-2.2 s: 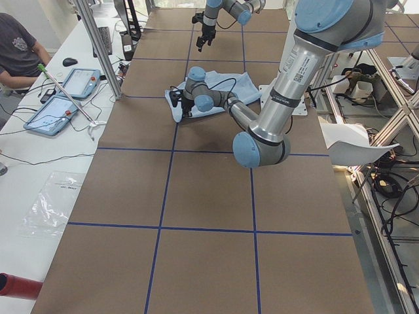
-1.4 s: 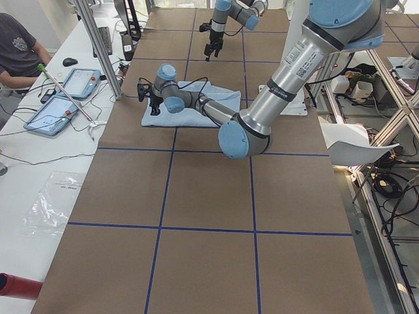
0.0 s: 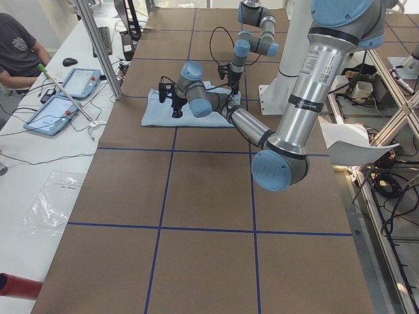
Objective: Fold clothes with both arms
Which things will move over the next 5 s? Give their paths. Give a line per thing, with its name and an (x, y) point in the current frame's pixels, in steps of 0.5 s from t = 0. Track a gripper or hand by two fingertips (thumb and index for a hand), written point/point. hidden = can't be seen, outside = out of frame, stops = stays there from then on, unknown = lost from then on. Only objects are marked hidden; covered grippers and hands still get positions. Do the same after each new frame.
robot's left gripper: (174, 117)/(173, 108) (174, 117)/(173, 108) (174, 116)/(173, 106) (174, 114)/(173, 104) (174, 113)/(174, 103) (174, 112)/(174, 103) (175, 111)/(174, 102) (175, 109)/(175, 100) stops
robot's right gripper: (232, 97)/(229, 87) (233, 95)/(229, 84) (235, 83)/(230, 72) (231, 83)/(227, 72) (218, 96)/(215, 85) (211, 95)/(208, 84) (209, 78)/(205, 68) (209, 74)/(207, 64) (215, 81)/(220, 74) (225, 87)/(236, 83) (229, 89)/(240, 87)

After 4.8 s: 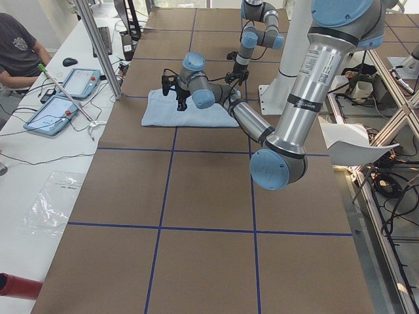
robot's left gripper: (179, 110)/(178, 101) (178, 110)/(177, 100) (178, 110)/(177, 101) (177, 110)/(176, 101) (177, 111)/(176, 101) (177, 111)/(176, 101) (177, 110)/(176, 101) (177, 110)/(176, 100) (177, 109)/(176, 99) (177, 109)/(176, 99) (189, 106)/(187, 97)
robot's right gripper: (228, 88)/(239, 86) (229, 89)/(240, 88) (232, 91)/(242, 90) (233, 93)/(243, 91) (234, 94)/(244, 92) (234, 95)/(243, 93) (234, 96)/(243, 93) (233, 96)/(242, 93) (234, 97)/(240, 95) (236, 96)/(236, 96) (238, 93)/(238, 93)

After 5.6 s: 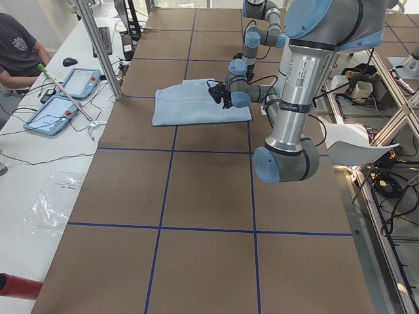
robot's left gripper: (222, 108)/(217, 101) (240, 112)/(233, 106) (249, 116)/(241, 109) (255, 117)/(246, 111) (256, 120)/(248, 115) (252, 119)/(245, 114) (252, 119)/(245, 114) (254, 120)/(246, 114) (252, 118)/(248, 115) (250, 113)/(250, 113) (253, 95)/(253, 95)
robot's right gripper: (243, 89)/(243, 89) (243, 87)/(243, 87) (242, 87)/(242, 87) (242, 86)/(242, 86) (242, 86)/(242, 86) (242, 86)/(242, 86) (242, 86)/(242, 86) (242, 86)/(242, 86) (242, 86)/(242, 86) (242, 86)/(243, 86) (248, 79)/(248, 79)

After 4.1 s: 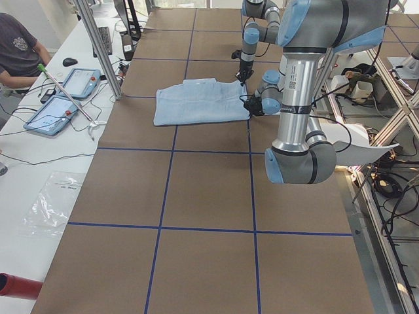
light blue shirt: (203, 103) (204, 101) (206, 100) (203, 99) (198, 101) (193, 103) (188, 103) stops
person's left hand: outside outside (0, 81)/(1, 90) (0, 79)/(1, 87) (2, 74)/(0, 82) (4, 70)/(0, 77) (1, 78)/(0, 86) (1, 74)/(0, 82) (2, 71)/(0, 79) stops
robot's left gripper: (251, 117)/(249, 116) (251, 110)/(251, 110) (253, 92)/(253, 92) (241, 84)/(241, 84) (214, 91)/(214, 91) (188, 100)/(188, 100) (167, 110)/(167, 110) (162, 116)/(162, 116) (158, 117)/(157, 114) (152, 117)/(151, 113) (156, 131)/(156, 126)
robot's right gripper: (242, 86)/(242, 86) (243, 85)/(243, 85) (248, 77)/(248, 77) (236, 69)/(236, 69) (213, 73)/(214, 73) (191, 80)/(191, 80) (175, 85)/(175, 85) (172, 88)/(172, 88) (167, 87)/(170, 87) (159, 80)/(168, 76) (168, 62)/(175, 56)

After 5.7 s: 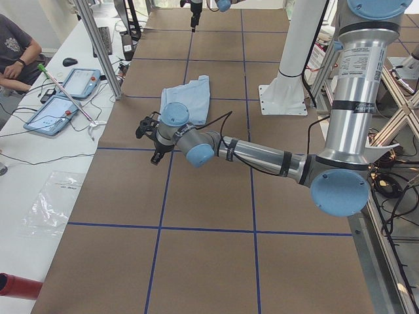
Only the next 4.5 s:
person's left hand: (7, 69)/(4, 77) (8, 69)/(5, 77) (9, 70)/(6, 77) (10, 70)/(7, 78) (11, 70)/(7, 77) (11, 70)/(7, 77) (12, 71)/(9, 79) (14, 72)/(11, 79) (15, 72)/(13, 79) (16, 73)/(15, 80)
robot's left gripper: (156, 163)/(162, 154) (154, 192)/(167, 175) (161, 202)/(174, 183) (159, 203)/(172, 183) (160, 207)/(172, 186) (161, 207)/(172, 187) (167, 207)/(178, 187) stops
robot's right gripper: (195, 32)/(198, 26) (204, 24)/(205, 17) (209, 14)/(209, 8) (211, 11)/(211, 5) stops

